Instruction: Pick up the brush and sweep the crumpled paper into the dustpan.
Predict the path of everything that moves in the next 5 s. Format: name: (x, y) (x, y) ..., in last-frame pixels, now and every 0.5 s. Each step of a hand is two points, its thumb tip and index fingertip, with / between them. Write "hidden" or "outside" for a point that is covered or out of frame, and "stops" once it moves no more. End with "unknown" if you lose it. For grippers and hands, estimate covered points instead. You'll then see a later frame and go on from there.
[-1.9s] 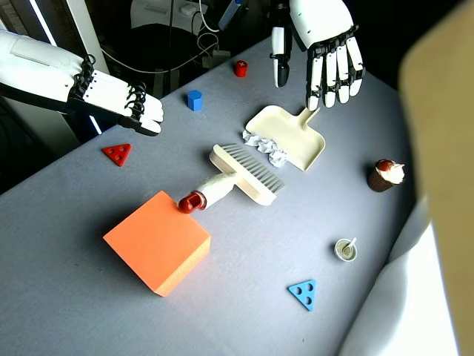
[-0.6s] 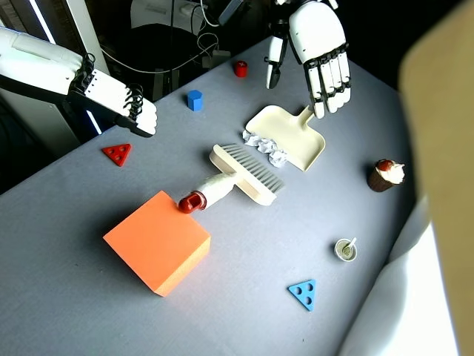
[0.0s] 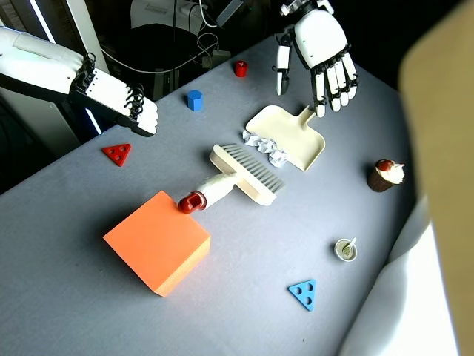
right robot hand: (281, 93)/(320, 115) (280, 98)/(319, 117) (281, 101)/(320, 119) (282, 105)/(321, 122) (283, 107)/(321, 124) (287, 107)/(324, 123) (286, 109)/(323, 125) (287, 108)/(323, 125) (288, 106)/(323, 124) (289, 109)/(320, 126) (291, 111)/(317, 125)

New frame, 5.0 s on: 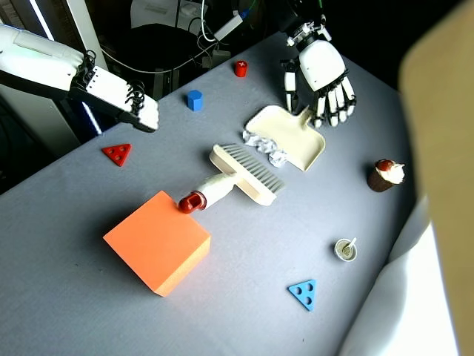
cream brush with red-tipped handle: (234, 178) (234, 178) (234, 178) (234, 178) (234, 178) (234, 178) (234, 178) (234, 178) (234, 178) (232, 178) (207, 175)
orange block: (157, 243) (157, 243) (157, 243) (157, 243) (157, 243) (157, 243) (157, 243) (157, 243) (157, 243) (154, 243) (148, 251)
left robot hand: (102, 117)/(154, 128) (105, 117)/(159, 129) (108, 116)/(165, 129) (118, 123)/(173, 130) (136, 136)/(187, 136) (166, 154)/(216, 156) (196, 171)/(243, 178) (208, 185)/(263, 198) (211, 193)/(261, 210) (207, 197)/(238, 220) (197, 212)/(190, 211)
right robot hand: (291, 111)/(316, 125) (295, 111)/(316, 123) (300, 110)/(316, 120) (303, 110)/(318, 120) (304, 112)/(319, 120) stops

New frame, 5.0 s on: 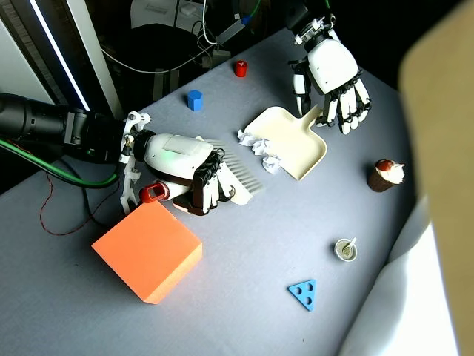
cream brush with red-tipped handle: (207, 175) (205, 168) (228, 159) (246, 150) (257, 140) (267, 136) (276, 146) (281, 137) (280, 137) (279, 143) (277, 134)
left robot hand: (197, 212)/(190, 211) (205, 204)/(190, 194) (226, 196)/(217, 180) (245, 187)/(239, 168) (259, 178)/(254, 159) (271, 174)/(268, 156) (281, 184)/(274, 167) (288, 171)/(278, 156) (288, 170)/(275, 156) (286, 179)/(273, 162) (284, 168)/(273, 152)

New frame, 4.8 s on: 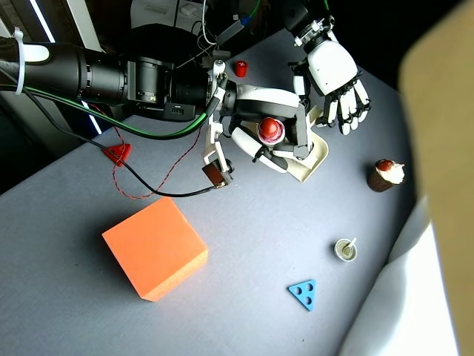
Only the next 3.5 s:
cream brush with red-tipped handle: (278, 136) (276, 131) (273, 130) (264, 127) (241, 157) (223, 153) (209, 165) (199, 175)
left robot hand: (284, 171)/(273, 153) (282, 165)/(272, 150) (281, 162)/(270, 148) (276, 164)/(263, 147) (247, 194)/(227, 175) (229, 191)/(210, 171) (192, 179)/(213, 167) (162, 169)/(216, 165)
right robot hand: (302, 115)/(318, 123) (302, 115)/(318, 123) (302, 115)/(318, 123) (302, 115)/(318, 123) (303, 116)/(319, 124) (302, 115)/(319, 124) (306, 113)/(343, 129) (309, 112)/(362, 133)

